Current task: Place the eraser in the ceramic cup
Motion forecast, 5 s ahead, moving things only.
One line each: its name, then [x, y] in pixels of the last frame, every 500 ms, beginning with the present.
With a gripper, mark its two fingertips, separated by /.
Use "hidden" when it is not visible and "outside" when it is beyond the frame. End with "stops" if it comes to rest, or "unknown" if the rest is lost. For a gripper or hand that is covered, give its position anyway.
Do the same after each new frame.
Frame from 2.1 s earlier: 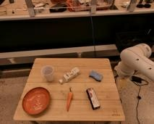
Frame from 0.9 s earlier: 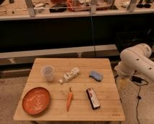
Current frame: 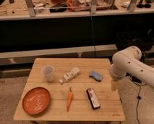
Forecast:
robot's right gripper: [113, 90]/[108, 73] [108, 92]/[103, 74] [105, 94]/[100, 77] [103, 95]/[97, 79] [101, 97]/[94, 80] [100, 98]/[92, 81] [99, 99]/[90, 83] [99, 100]/[89, 85] [100, 100]/[87, 87] [100, 100]/[86, 89] [101, 101]/[86, 91]

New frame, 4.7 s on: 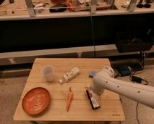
robot's right gripper: [100, 100]/[86, 90] [101, 101]/[85, 92] [101, 101]/[85, 94] [101, 101]/[85, 96] [101, 101]/[85, 97] [102, 101]/[85, 98] stops

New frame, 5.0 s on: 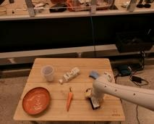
robot's right gripper: [102, 102]/[86, 98] [102, 102]/[86, 98] [102, 102]/[86, 98] [102, 102]/[87, 99] [102, 102]/[87, 99] [103, 102]/[87, 99] [101, 102]/[88, 99] [99, 101]/[90, 100] [95, 100]/[94, 100] [95, 99]/[94, 99] [95, 99]/[94, 99]

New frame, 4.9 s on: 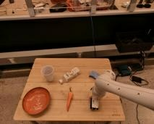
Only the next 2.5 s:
black and white eraser: [95, 98] [93, 96] [92, 93] [88, 90] [85, 86] [82, 83]
robot's right gripper: [95, 99]/[94, 99] [95, 98]/[94, 97] [92, 94]/[91, 94] [89, 90]/[88, 90] [85, 86]/[84, 86] [82, 83]/[81, 83]

